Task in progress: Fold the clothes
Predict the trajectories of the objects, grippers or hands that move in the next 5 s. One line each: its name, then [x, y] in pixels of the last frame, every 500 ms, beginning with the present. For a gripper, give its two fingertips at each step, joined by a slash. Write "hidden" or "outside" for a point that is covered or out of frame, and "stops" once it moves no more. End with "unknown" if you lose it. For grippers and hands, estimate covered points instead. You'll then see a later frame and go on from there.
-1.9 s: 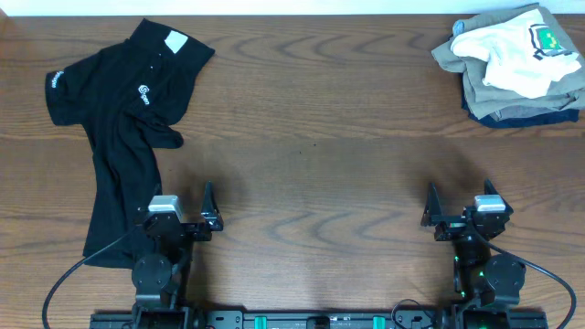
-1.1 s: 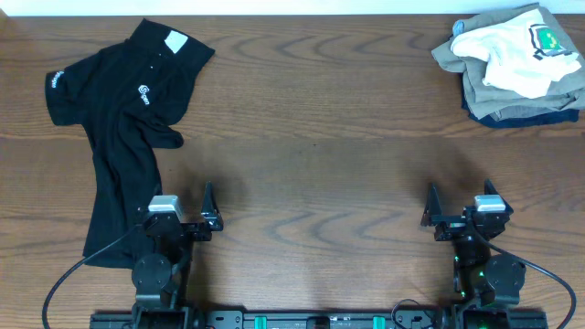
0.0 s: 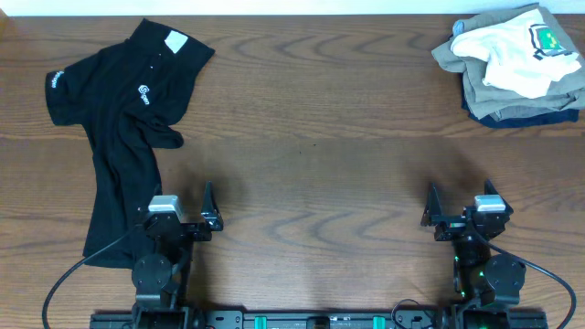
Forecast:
robot's left gripper: [164, 186]/[210, 184] [164, 186]/[210, 184] [164, 186]/[210, 184] [164, 186]/[210, 184] [164, 186]/[211, 185] [167, 185]/[212, 183] [163, 150]/[211, 146] [158, 130]/[204, 125] [152, 129]/[191, 125] [157, 141]/[191, 136] [174, 139]/[175, 139]
robot's right gripper: [432, 183]/[484, 181] [432, 183]/[484, 181] [432, 183]/[484, 181] [429, 183]/[481, 179] [424, 182]/[476, 173] [422, 177]/[472, 168] [414, 128]/[460, 116] [379, 112]/[416, 99] [372, 114]/[403, 101] [374, 118]/[405, 106] [377, 116]/[405, 106]

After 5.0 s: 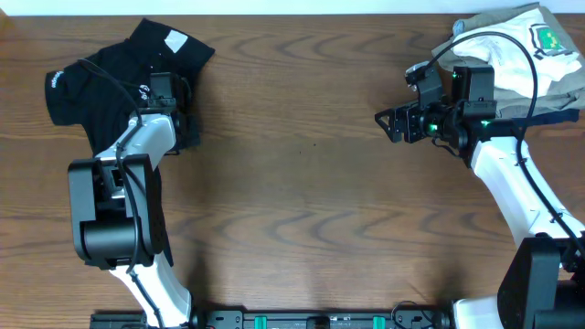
black polo shirt: [128, 128] [142, 131] [186, 146] [226, 159] [250, 166] [250, 166] [250, 166] [250, 166] [251, 165] [282, 149] [308, 135]
robot's left gripper: [174, 139]/[175, 139] [238, 123]/[239, 123] [335, 162]/[336, 162] [363, 178]/[387, 190] [240, 120]/[274, 118] [175, 128]/[209, 118] [180, 140]/[212, 132] [178, 141]/[210, 132] [178, 142]/[211, 134] [178, 145]/[211, 136] [184, 171]/[216, 162]
robot's right gripper: [377, 116]/[405, 106] [379, 111]/[408, 102] [392, 108]/[424, 103] [426, 89]/[462, 87] [399, 76]/[435, 68] [330, 93]/[362, 86] [318, 102]/[342, 99] [321, 105]/[334, 104] [334, 98]/[334, 98] [400, 64]/[400, 64] [405, 72]/[436, 75]

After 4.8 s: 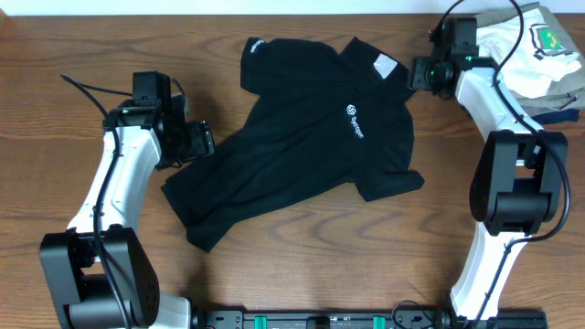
robot's left gripper: [180, 155]/[212, 147] [187, 198]/[220, 191] [187, 228]/[216, 216] [191, 225]/[221, 213] [204, 224]/[208, 222] [202, 215]/[203, 215] [178, 170]/[179, 169] [171, 154]/[172, 154] [170, 154]/[171, 154] [168, 155]/[169, 154] [125, 123]/[126, 122]
robot's right gripper: [411, 74]/[435, 77] [401, 77]/[432, 79] [400, 79]/[431, 82] [400, 80]/[431, 82] [400, 81]/[431, 82] [400, 93]/[428, 95] [392, 132]/[420, 135] [369, 170]/[391, 169] [388, 184]/[390, 184] [388, 176]/[388, 176] [449, 82]/[449, 82]

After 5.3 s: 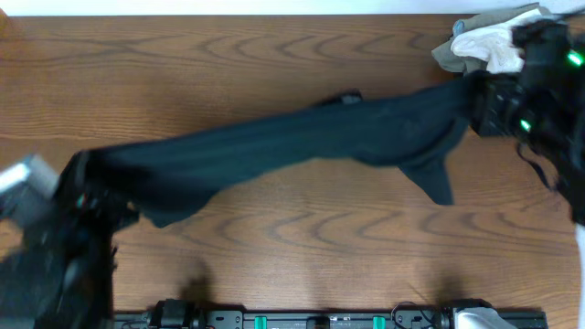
black polo shirt: [292, 144] [307, 205] [304, 173] [297, 140] [291, 133] stops
robot's left gripper: [86, 153]/[88, 152] [67, 195]/[69, 194] [110, 124]/[111, 123] [153, 70]/[155, 70] [171, 42]/[172, 42] [165, 51]/[169, 49] [133, 84]/[172, 68] [121, 141]/[168, 122] [144, 203]/[187, 182] [165, 225]/[191, 210] [167, 226]/[192, 210]
robot's right gripper: [481, 81]/[481, 81] [547, 110]/[547, 110] [481, 64]/[481, 64] [421, 32]/[421, 32] [378, 25]/[378, 25] [368, 21]/[374, 20] [360, 39]/[396, 40] [387, 72]/[428, 76] [374, 141]/[412, 141] [382, 183]/[410, 187] [388, 205]/[399, 209]

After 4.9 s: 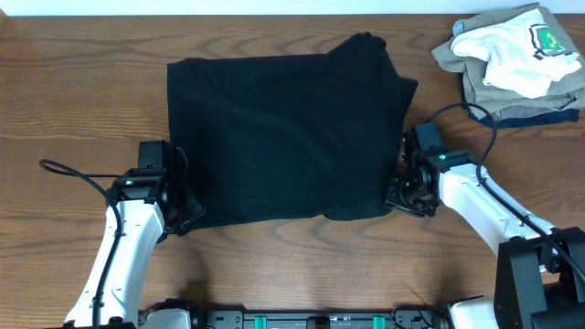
robot's left gripper: [167, 226]/[192, 210] [167, 226]/[192, 210] [167, 225]/[192, 209] [167, 221]/[192, 205] [167, 220]/[192, 204] [167, 219]/[192, 203] [167, 219]/[192, 203] [169, 234]/[195, 219] [174, 238]/[199, 222] [166, 230]/[183, 210] [170, 234]/[183, 216]
robot's right gripper: [387, 203]/[401, 207] [401, 224]/[401, 224] [402, 184]/[402, 184] [365, 147]/[382, 151] [377, 172]/[395, 176] [381, 189]/[397, 191] [391, 194]/[391, 194] [420, 202]/[420, 202] [421, 206]/[421, 206] [421, 202]/[421, 202] [420, 198]/[420, 198]

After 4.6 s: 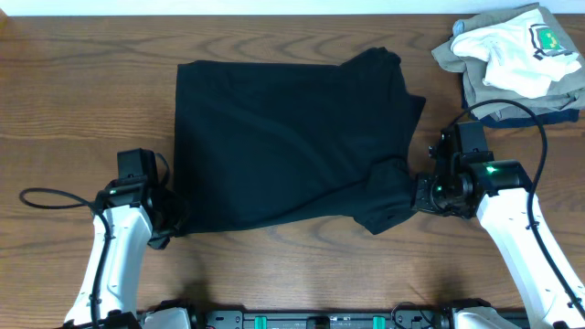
black polo shirt: [294, 143] [294, 143] [294, 144] [293, 145] [296, 141] [298, 136] [299, 132] stops
robot's left gripper: [168, 233]/[182, 213] [170, 234]/[184, 216] [181, 229]/[184, 224] [184, 229]/[184, 228] [173, 220]/[174, 219] [168, 212]/[169, 211] [162, 177]/[163, 176] [166, 169]/[167, 168] [165, 156]/[166, 155] [151, 163]/[183, 138] [129, 133]/[170, 112]
robot's right gripper: [421, 201]/[421, 201] [420, 198]/[420, 198] [420, 198]/[420, 198] [422, 209]/[422, 209] [436, 244]/[436, 244] [429, 194]/[429, 194] [424, 148]/[424, 148] [409, 136]/[409, 136] [409, 131]/[409, 131] [401, 128]/[419, 133] [404, 80]/[433, 82]

